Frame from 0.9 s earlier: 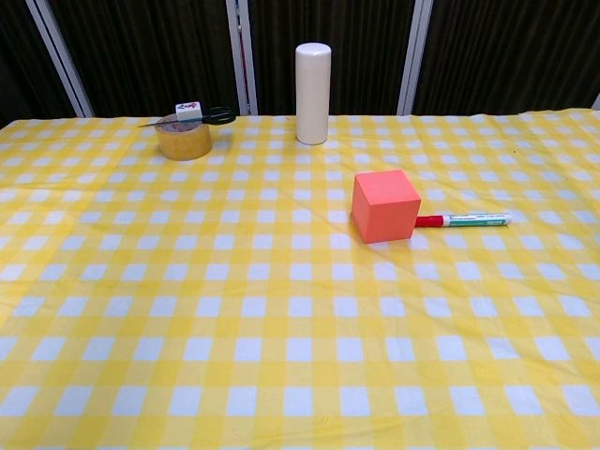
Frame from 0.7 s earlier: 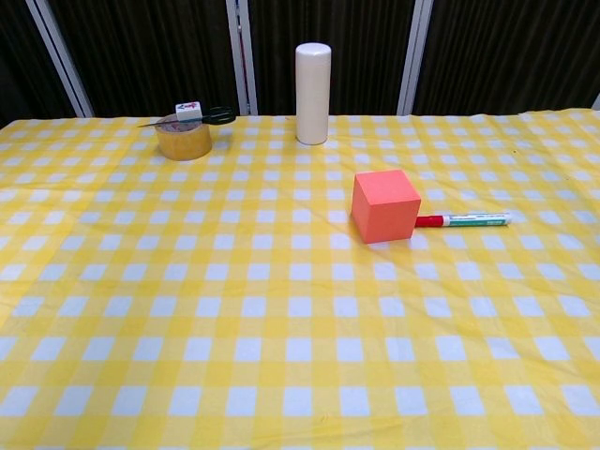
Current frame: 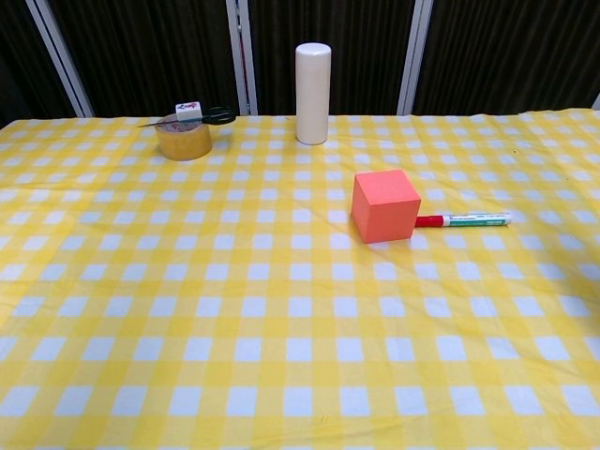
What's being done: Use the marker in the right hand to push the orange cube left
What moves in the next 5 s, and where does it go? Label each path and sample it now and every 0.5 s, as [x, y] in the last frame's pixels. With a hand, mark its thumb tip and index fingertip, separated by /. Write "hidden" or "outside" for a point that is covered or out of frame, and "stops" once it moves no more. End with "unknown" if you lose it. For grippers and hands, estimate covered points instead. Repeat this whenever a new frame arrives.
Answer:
orange cube: [385, 206] [385, 206] [385, 206] [385, 206] [385, 206] [385, 206] [385, 206] [385, 206] [378, 207] [352, 209] [349, 209]
marker with red cap: [462, 220] [462, 220] [462, 220] [462, 220] [461, 218] [462, 199] [482, 182] [483, 186] [458, 199] [430, 202] [444, 201]
right robot hand: outside [504, 194]/[485, 153] [488, 214]/[474, 180] [476, 226]/[469, 199] [465, 226]/[465, 211] [467, 206]/[468, 194] [489, 189]/[489, 177] [489, 192]/[489, 180] [464, 206]/[463, 194] [437, 209]/[436, 197] [451, 207]/[450, 195]

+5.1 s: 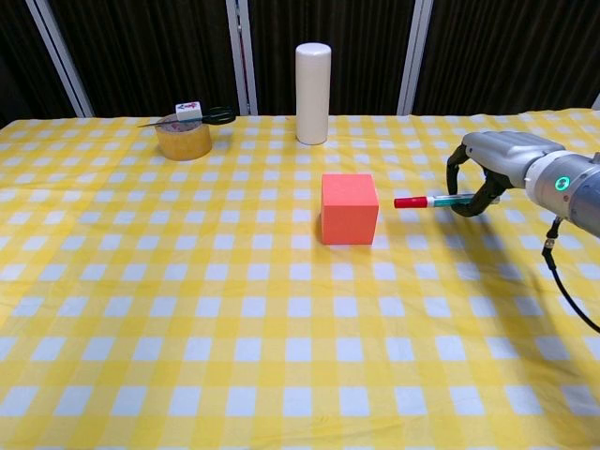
orange cube: [349, 209] [321, 212] [298, 213] [289, 214] [289, 214] [285, 213] [261, 210] [224, 207] [217, 209] stops
marker with red cap: [446, 201] [394, 212] [388, 213] [401, 214] [418, 225] [401, 235] [339, 221] [302, 217] [310, 215] [375, 197] [487, 207]
right robot hand: [454, 207]/[453, 195] [403, 219]/[402, 206] [396, 220]/[395, 207] [407, 222]/[407, 208] [425, 234]/[425, 220] [408, 244]/[409, 229] [347, 230]/[350, 215] [311, 228]/[313, 212] [318, 225]/[320, 210] [382, 206]/[384, 191] [493, 215]/[493, 201]

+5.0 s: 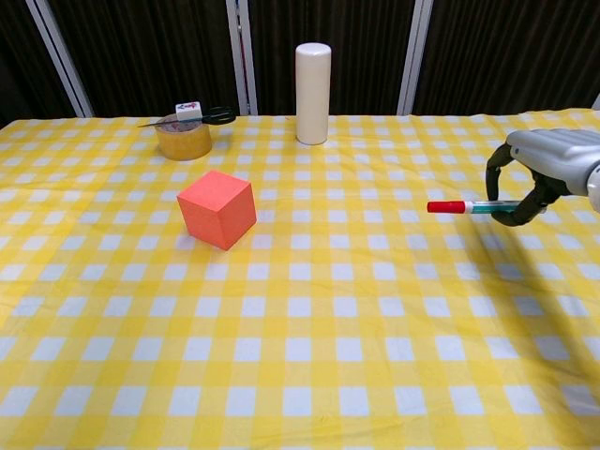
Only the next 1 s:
marker with red cap: [487, 207] [465, 237] [465, 238]
right robot hand: [493, 215]/[493, 201] [501, 205]/[483, 182] [559, 188]/[532, 156]

